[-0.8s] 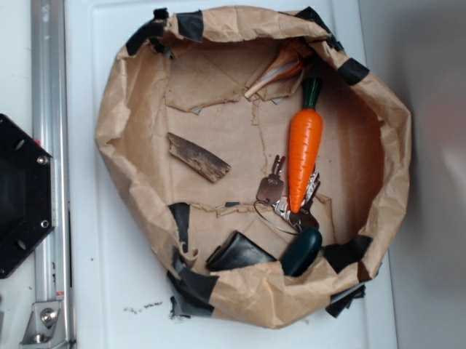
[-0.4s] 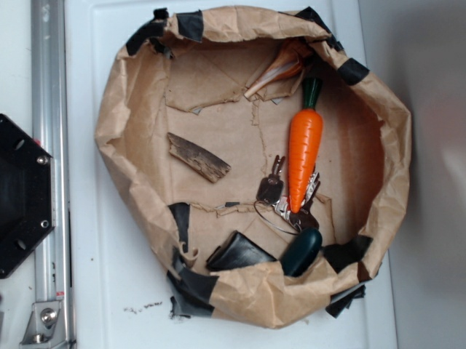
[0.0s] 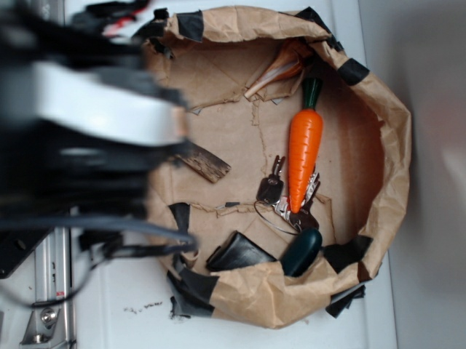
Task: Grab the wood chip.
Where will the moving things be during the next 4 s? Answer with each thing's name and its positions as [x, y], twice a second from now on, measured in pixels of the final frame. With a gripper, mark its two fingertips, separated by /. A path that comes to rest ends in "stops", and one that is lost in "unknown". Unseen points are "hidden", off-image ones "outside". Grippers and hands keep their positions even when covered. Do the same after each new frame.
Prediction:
black robot gripper: [127, 91]/[120, 174] [184, 79]/[173, 155] [240, 67]/[225, 135] [250, 75]/[234, 140] [230, 96]/[214, 163] [209, 118]/[193, 185] [207, 124]/[192, 189] [206, 126]/[195, 189] [206, 127]/[198, 182]

